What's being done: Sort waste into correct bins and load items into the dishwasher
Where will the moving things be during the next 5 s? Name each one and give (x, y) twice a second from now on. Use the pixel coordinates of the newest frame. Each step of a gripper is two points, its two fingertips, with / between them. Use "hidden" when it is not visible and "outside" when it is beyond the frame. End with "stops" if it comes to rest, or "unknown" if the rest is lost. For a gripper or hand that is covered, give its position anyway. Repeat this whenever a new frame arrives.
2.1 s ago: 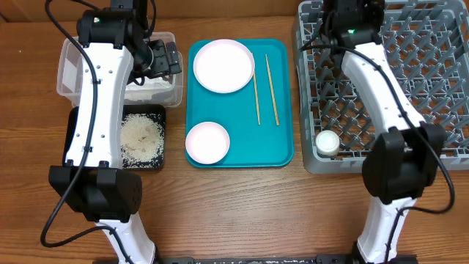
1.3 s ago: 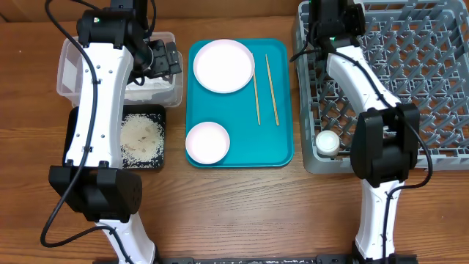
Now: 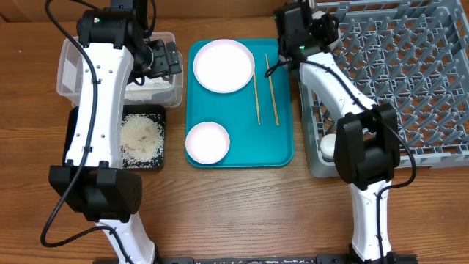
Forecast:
white bowl: (325, 32) (317, 48) stops
small pink bowl: (207, 142) (207, 142) (207, 142) (207, 142) (222, 130) (243, 112) hidden hidden hidden (349, 69) (353, 69)
robot's right gripper: (318, 31)/(335, 23) (284, 43)/(314, 32) (239, 80)/(267, 75) (221, 130)/(237, 131) (232, 138)/(232, 138) (324, 60)/(324, 60) (384, 72)/(384, 72) (370, 71)/(370, 71) (359, 74)/(359, 74) (357, 68)/(357, 68) (362, 72)/(362, 72)

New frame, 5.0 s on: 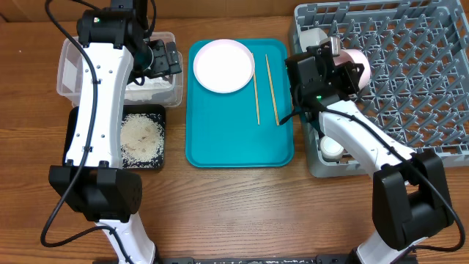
small pink bowl: (353, 69) (346, 72) (339, 75) hidden hidden hidden (328, 103) stops
pink plate: (224, 66) (224, 66) (224, 66) (224, 66) (224, 66) (224, 66) (224, 66) (224, 66) (224, 66) (221, 77) (227, 76)
robot's right gripper: (362, 72)/(362, 72) (356, 75)/(360, 73) (342, 77)/(352, 71) (312, 74)/(328, 66) (243, 73)/(280, 64) (228, 72)/(257, 76) (222, 64)/(253, 71) (232, 71)/(251, 77) (235, 87)/(248, 91) (244, 96)/(248, 98) (249, 87)/(249, 87)

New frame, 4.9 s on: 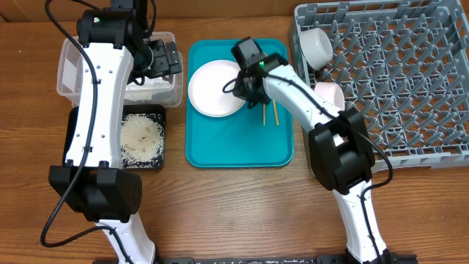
pink plate: (218, 88) (264, 29) (354, 19) (367, 30) (361, 45) stops
wooden chopstick: (265, 89) (265, 89) (265, 89) (265, 89) (265, 89) (265, 89) (265, 89) (265, 89) (264, 89) (263, 89) (277, 62)
robot's right gripper: (248, 94)/(248, 94) (314, 25)/(314, 25) (416, 10)/(416, 10) (396, 31)/(396, 31) (360, 36)/(399, 29) (301, 5)/(329, 5) (248, 79)/(262, 78) (255, 89)/(267, 89) (256, 95)/(265, 95) (262, 96)/(262, 96) (265, 66)/(265, 66)

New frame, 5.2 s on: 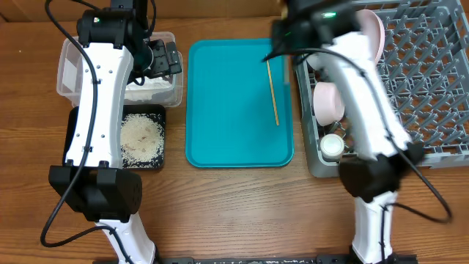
wooden chopstick: (286, 43) (369, 45) (366, 84) (364, 106) (362, 114) (361, 120) stops
wooden chopstick: (272, 89) (272, 89) (272, 89) (272, 89) (272, 89) (272, 89) (272, 89) (272, 89) (271, 98) (268, 104) (302, 60)
robot's right gripper: (291, 43)/(291, 43) (381, 46)/(381, 46) (369, 90)/(369, 90) (356, 110)/(376, 103) (300, 40)/(328, 36) (258, 70)/(291, 66) (262, 89)/(282, 87) (264, 95)/(276, 93) (270, 106)/(271, 105) (269, 111)/(269, 111) (313, 74)/(313, 74)

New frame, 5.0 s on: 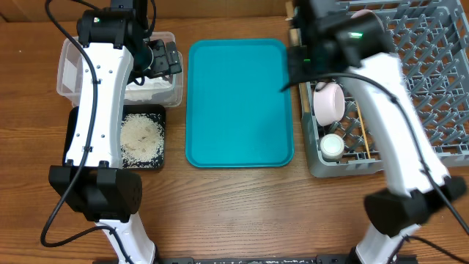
wooden chopstick: (298, 59) (352, 80) (367, 108) (362, 118) stops
robot's right gripper: (308, 73)/(308, 73) (360, 91)/(360, 91) (370, 121)/(370, 121) (358, 118)/(380, 115) (329, 100)/(367, 97) (288, 98)/(322, 87) (315, 106)/(350, 102) (366, 78)/(414, 70) (357, 111)/(405, 100) (336, 143)/(377, 132) (337, 149)/(377, 143)

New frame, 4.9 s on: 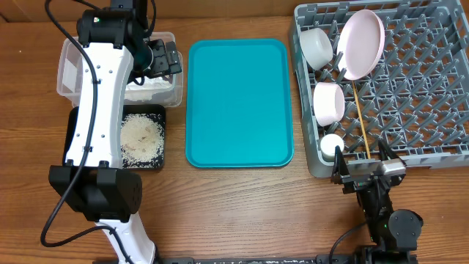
robot's left gripper: (136, 80)/(174, 69) (136, 80)/(174, 69) (136, 80)/(174, 69) (132, 46)/(171, 35) (111, 104)/(152, 98) (122, 147)/(160, 143) (124, 157)/(162, 154) stops

